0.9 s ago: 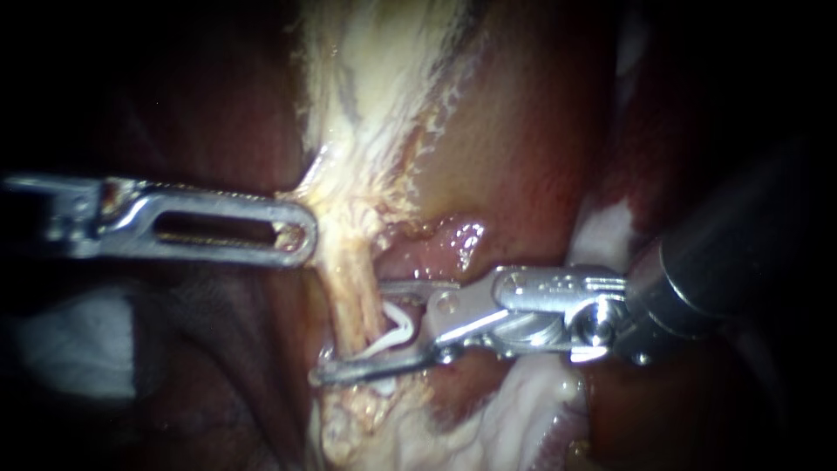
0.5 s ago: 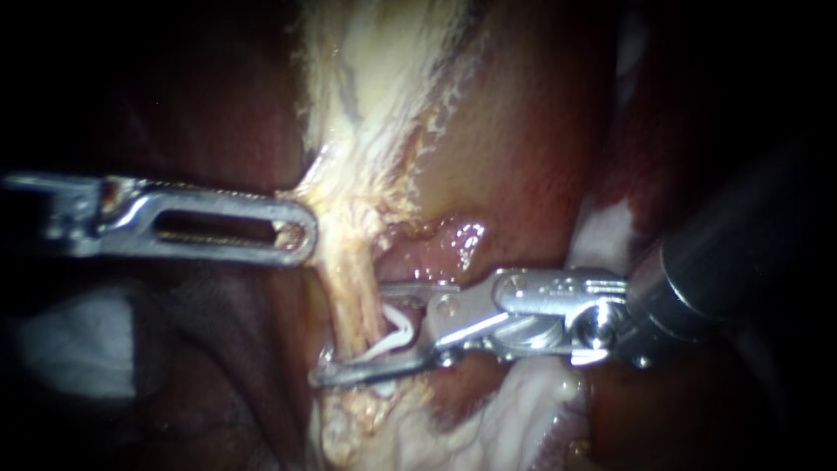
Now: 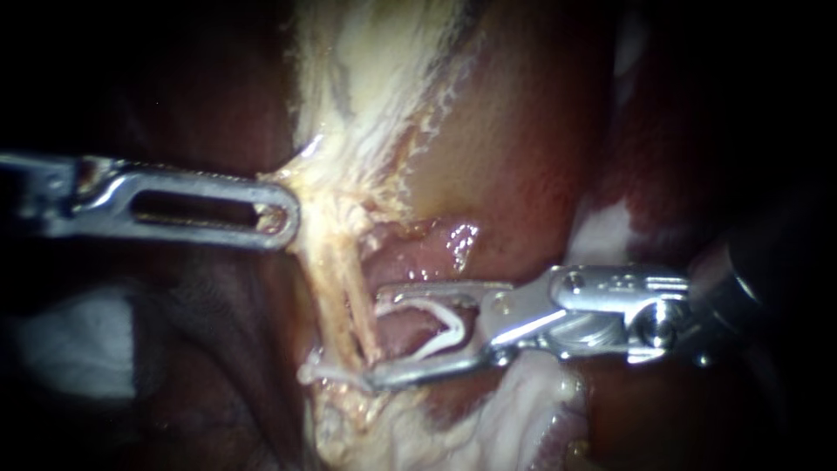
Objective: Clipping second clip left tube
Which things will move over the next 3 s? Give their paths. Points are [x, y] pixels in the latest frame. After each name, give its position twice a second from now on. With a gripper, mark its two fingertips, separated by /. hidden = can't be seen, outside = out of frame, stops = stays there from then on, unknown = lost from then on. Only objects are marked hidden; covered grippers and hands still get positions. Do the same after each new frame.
white surgical clip: [417, 334] [401, 338] [386, 342] [369, 356] [352, 381] [324, 379] [319, 362]
right gripper: [368, 382]/[378, 293] [349, 387]/[362, 300] [330, 392]/[346, 306] [316, 409]/[331, 319] [302, 440]/[315, 341] [276, 433]/[286, 349] [272, 381]/[273, 361]

